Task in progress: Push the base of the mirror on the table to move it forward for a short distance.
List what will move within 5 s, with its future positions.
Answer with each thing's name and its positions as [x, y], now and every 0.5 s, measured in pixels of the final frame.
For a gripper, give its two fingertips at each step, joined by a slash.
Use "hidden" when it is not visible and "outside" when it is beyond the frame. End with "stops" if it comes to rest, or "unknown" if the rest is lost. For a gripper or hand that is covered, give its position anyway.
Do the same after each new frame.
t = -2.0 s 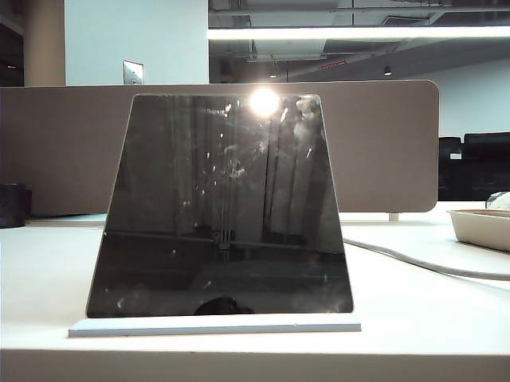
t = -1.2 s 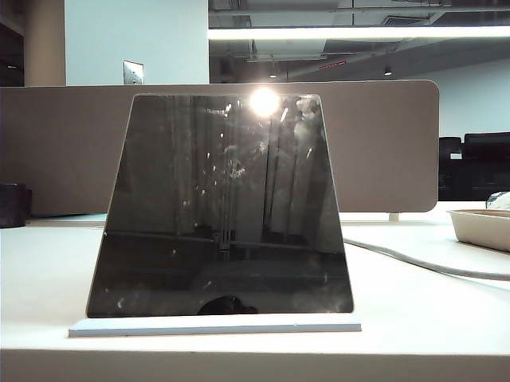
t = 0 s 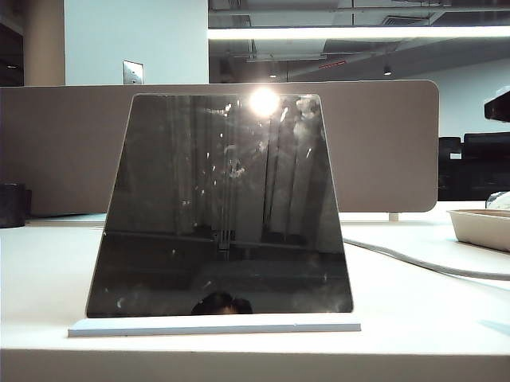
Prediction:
tabletop mirror with white base: [220, 217] [220, 217] [220, 217] [220, 217] [220, 217] [220, 217] [220, 217] [214, 213] [213, 205] [219, 201] [220, 201]
robot's left gripper: outside outside outside [163, 192]/[163, 192] [266, 279]/[266, 279] [230, 298]/[230, 298] [225, 345]/[225, 345] [227, 330]/[227, 330] [213, 296]/[213, 296] [258, 277]/[258, 277] [231, 283]/[231, 283]

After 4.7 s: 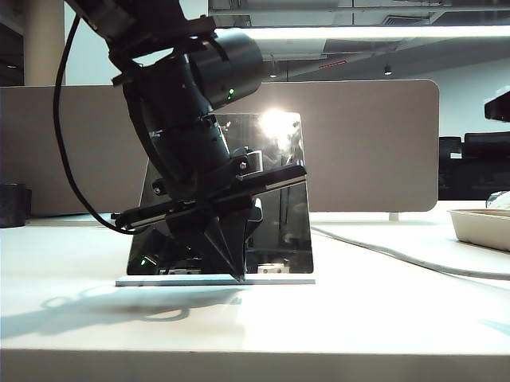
tabletop mirror with white base: [220, 201] [220, 201] [220, 200] [219, 197] [220, 195] [221, 194] [224, 193] stops
robot's left gripper: [245, 283]/[245, 283] [224, 284]/[224, 284] [221, 283]/[221, 283] [218, 276]/[218, 276] [219, 266]/[219, 266] [220, 261]/[220, 261] [226, 255]/[226, 255] [229, 255]/[229, 255] [210, 241]/[210, 241] [139, 90]/[139, 90] outside

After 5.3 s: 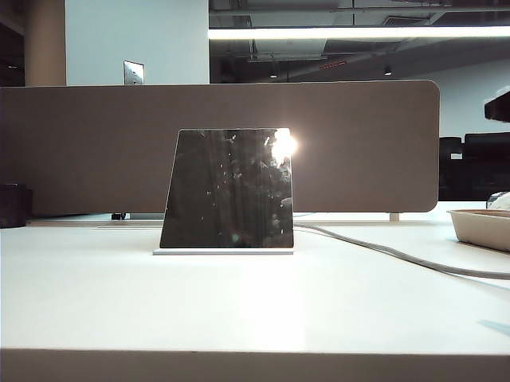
robot's right gripper: [479, 112]/[479, 112] [479, 112]/[479, 112] [479, 112]/[479, 112] [479, 112]/[479, 112] [479, 112]/[479, 112] [479, 112]/[479, 112] [479, 112]/[479, 112] [479, 112]/[479, 112] [479, 112]/[479, 112] outside outside

